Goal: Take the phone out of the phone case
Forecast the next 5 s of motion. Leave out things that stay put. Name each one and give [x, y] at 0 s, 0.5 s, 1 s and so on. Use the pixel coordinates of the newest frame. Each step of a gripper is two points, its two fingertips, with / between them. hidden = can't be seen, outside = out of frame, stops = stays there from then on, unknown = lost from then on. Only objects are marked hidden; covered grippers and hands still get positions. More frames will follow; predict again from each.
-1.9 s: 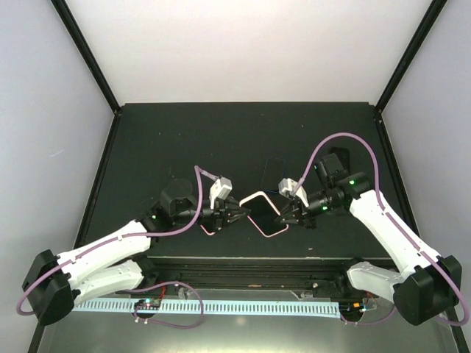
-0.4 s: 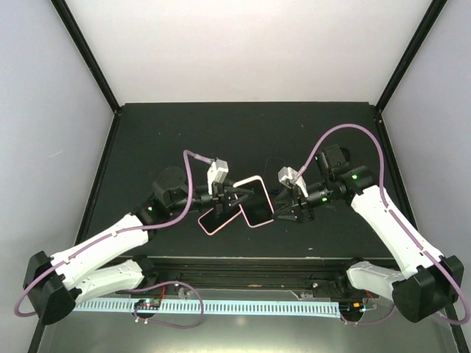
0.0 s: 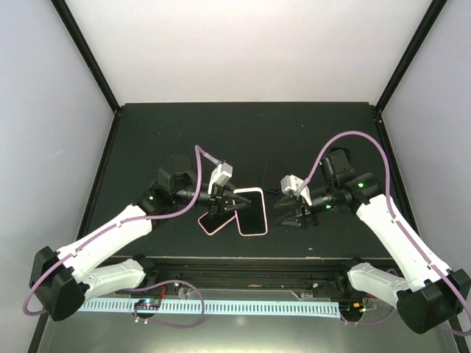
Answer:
blue phone: [251, 212] [246, 206] [244, 203] [245, 202] [245, 208] [244, 217] [236, 204] [233, 199] [232, 196] [233, 194] [235, 194]
pink phone case: [251, 212] [246, 206] [244, 203] [245, 202] [245, 208] [244, 217] [236, 204] [233, 199] [232, 196] [233, 194] [235, 194]
left gripper: [252, 202]/[247, 206] [246, 196]/[241, 200] [244, 193]/[239, 197] [245, 193]/[240, 197] [245, 198]/[241, 202] [245, 206]/[241, 210] [236, 195]/[231, 200] [232, 191]/[227, 195] [231, 187]/[226, 192] [231, 185]/[227, 189] [234, 185]/[230, 189]
right gripper: [274, 206]/[276, 222] [266, 214]/[267, 229] [262, 216]/[259, 227] [263, 216]/[260, 225] [262, 208]/[261, 218] [260, 193]/[261, 206] [261, 201]/[264, 217] [258, 205]/[257, 218] [256, 205]/[253, 215] [255, 203]/[252, 211] [256, 199]/[254, 205]

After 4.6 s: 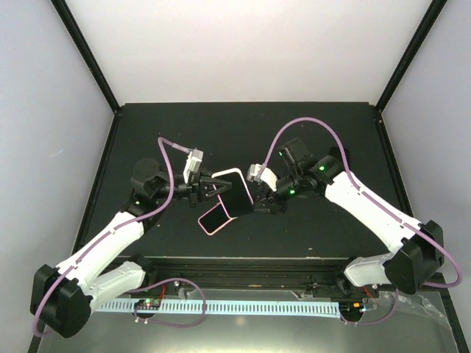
blue phone: [233, 193] [236, 194] [241, 193] [252, 194] [255, 188] [259, 188] [259, 188] [259, 187] [259, 186] [256, 184] [245, 178]
pink phone case: [233, 193] [236, 194] [241, 193] [252, 194] [255, 188] [259, 188] [260, 188] [260, 187] [260, 186] [258, 183] [268, 177]
left gripper: [232, 185]/[227, 189] [235, 185]/[230, 190] [241, 184]/[236, 188] [240, 156]/[234, 167] [254, 181]/[248, 193] [263, 193]/[249, 196] [267, 193]/[251, 196] [266, 193]/[249, 196] [265, 193]/[248, 195] [261, 193]/[250, 195] [243, 187]/[236, 188]
right gripper: [255, 202]/[252, 210] [256, 197]/[254, 204] [260, 194]/[258, 200] [266, 196]/[267, 206] [265, 192]/[267, 199] [268, 190]/[269, 197] [269, 190]/[269, 197] [269, 190]/[269, 196] [268, 189]/[269, 195] [267, 187]/[267, 194] [273, 185]/[274, 189]

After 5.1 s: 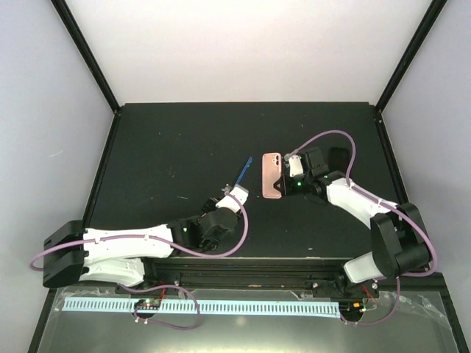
blue phone: [241, 176] [244, 181] [251, 175] [253, 172] [252, 174] stops
pink phone case: [272, 176] [305, 151] [314, 159] [313, 158] [313, 156] [315, 154] [314, 156] [315, 160] stops
left gripper: [237, 185]/[232, 186] [248, 189]/[239, 190] [259, 182]/[249, 182] [260, 178]/[252, 177] [259, 179]/[249, 176] [253, 193]/[241, 192] [236, 211]/[226, 223] [225, 210]/[216, 224] [217, 208]/[213, 225] [218, 207]/[215, 224] [229, 206]/[225, 221]
right gripper: [274, 184]/[276, 188] [306, 162]/[309, 168] [315, 171]/[318, 177] [315, 171]/[318, 176] [316, 168]/[319, 174] [318, 164]/[320, 170] [317, 163]/[318, 167] [318, 164]/[319, 168] [318, 161]/[317, 166] [315, 160]/[311, 166] [306, 174]/[310, 181]

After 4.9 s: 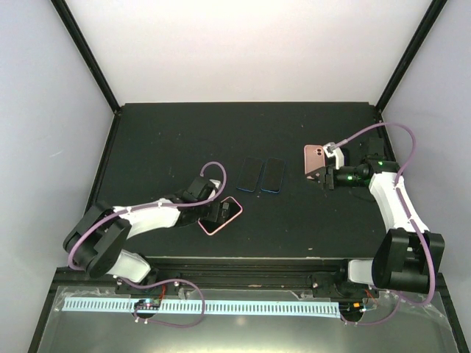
phone in pink case: [221, 215] [224, 221] [224, 222] [224, 222] [227, 223] [246, 193] [247, 167] [240, 165] [244, 175] [249, 196] [248, 205]
left gripper: [229, 204]/[225, 219] [233, 218]/[227, 234] [239, 210]/[233, 227] [246, 215]/[238, 233] [245, 213]/[238, 230] [256, 189]/[253, 204] [257, 166]/[258, 180] [251, 163]/[255, 179] [241, 169]/[248, 187] [221, 182]/[234, 201] [243, 201]/[239, 208]
right gripper: [306, 174]/[310, 181] [306, 174]/[310, 181] [306, 174]/[310, 181] [306, 175]/[310, 182] [305, 176]/[309, 182] [303, 177]/[302, 182] [273, 179]/[268, 190] [256, 179]/[257, 187] [261, 188]/[261, 195] [269, 206]/[266, 211] [268, 214]/[264, 219]

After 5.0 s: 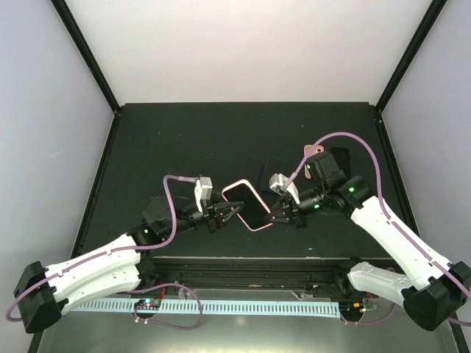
phone in pink case: [248, 205] [247, 206] [241, 205] [237, 220] [235, 220] [235, 220] [238, 223] [238, 220] [235, 215] [235, 209] [239, 209]
left gripper: [244, 203]/[240, 209] [242, 202]/[238, 208] [237, 201]/[233, 206] [234, 215]/[229, 220] [233, 215]/[228, 220] [233, 215]/[228, 220] [235, 218]/[231, 221] [236, 214]/[231, 218] [233, 209]/[228, 213] [232, 203]/[228, 208] [236, 201]/[231, 206]
right gripper: [268, 215]/[264, 219] [266, 215]/[263, 220] [261, 209]/[265, 226] [258, 223]/[263, 238] [257, 227]/[258, 242] [256, 230]/[255, 240] [258, 233]/[256, 243] [257, 231]/[256, 239] [255, 223]/[254, 230] [257, 215]/[255, 221] [258, 212]/[257, 219]

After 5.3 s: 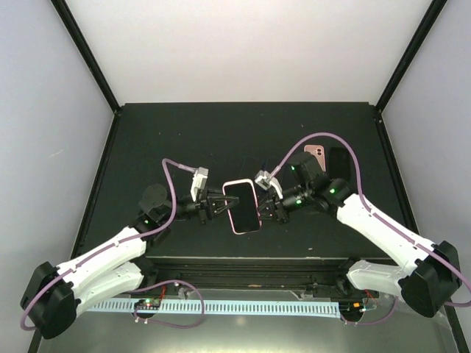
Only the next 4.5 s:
phone in pink case: [242, 207] [243, 202] [252, 191] [271, 178] [274, 177] [273, 174] [272, 173] [274, 171] stops
left gripper: [239, 199]/[235, 204] [233, 180]/[229, 190] [224, 191]/[219, 202] [254, 211]/[247, 214] [269, 188]/[254, 188] [278, 183]/[260, 185] [275, 181]/[257, 182] [278, 180]/[260, 180] [278, 181]/[264, 181] [277, 181]/[264, 182]
right gripper: [259, 209]/[258, 216] [257, 206]/[259, 214] [263, 197]/[265, 205] [280, 186]/[280, 194] [282, 185]/[282, 193] [283, 183]/[283, 191] [282, 182]/[282, 190] [284, 179]/[284, 187] [284, 177]/[282, 184] [283, 176]/[282, 184]

